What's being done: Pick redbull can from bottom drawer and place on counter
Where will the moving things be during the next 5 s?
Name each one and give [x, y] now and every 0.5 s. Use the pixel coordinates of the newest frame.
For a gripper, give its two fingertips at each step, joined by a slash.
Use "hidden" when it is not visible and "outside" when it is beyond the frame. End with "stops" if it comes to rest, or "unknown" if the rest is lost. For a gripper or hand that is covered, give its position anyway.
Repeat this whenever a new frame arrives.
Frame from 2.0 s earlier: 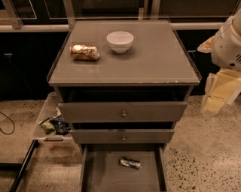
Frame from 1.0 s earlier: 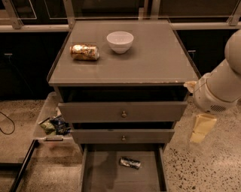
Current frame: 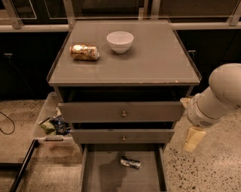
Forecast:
robot gripper: [180, 100]/[187, 151] [173, 112]/[178, 158] [169, 120]/[172, 163] [166, 125]/[168, 165] [165, 128]/[166, 166] [161, 133]/[160, 172] [155, 140]/[153, 177] [149, 142]/[147, 178] [146, 144]/[145, 179] [145, 146]/[143, 180] [145, 148]/[142, 181]

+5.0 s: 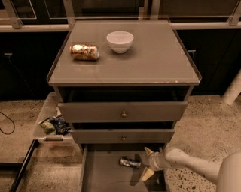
silver Red Bull can: [130, 163] [130, 163] [130, 163] [130, 163] [130, 163] [130, 163] [130, 162] [129, 163] [129, 163] [130, 162] [134, 158]
robot gripper: [145, 148]/[142, 181] [141, 148]/[137, 180] [138, 148]/[132, 179] [135, 148]/[129, 179] [133, 148]/[127, 178] [130, 153]/[126, 171] [128, 156]/[126, 166] [128, 157]/[126, 167] [127, 157]/[126, 167] [128, 156]/[127, 166] [132, 151]/[131, 162]

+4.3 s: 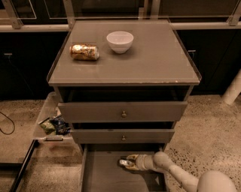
silver Red Bull can: [129, 164] [133, 159] [137, 155] [139, 152] [138, 153] [136, 149] [142, 134] [149, 123] [149, 114] [147, 98] [148, 75]
robot gripper: [127, 157]/[126, 167] [131, 153]/[130, 163] [135, 148]/[134, 159] [137, 146]/[136, 157] [136, 147]/[134, 157] [135, 143]/[133, 155] [141, 128]/[138, 141] [147, 116]/[144, 130] [146, 107]/[143, 121] [144, 90]/[141, 105] [146, 66]/[143, 81]

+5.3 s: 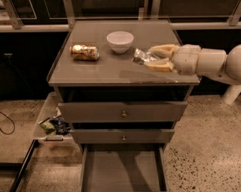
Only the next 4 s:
silver Red Bull can: [149, 60] [150, 56] [151, 52] [152, 49] [153, 49] [154, 50] [155, 52] [154, 56] [154, 57]
robot gripper: [149, 51]/[144, 64] [150, 47]/[145, 59] [151, 43]/[145, 55] [152, 40]/[146, 51] [154, 40]/[148, 49] [154, 41]/[148, 51] [155, 43]/[149, 52] [153, 47]/[148, 55] [152, 48]/[147, 57]

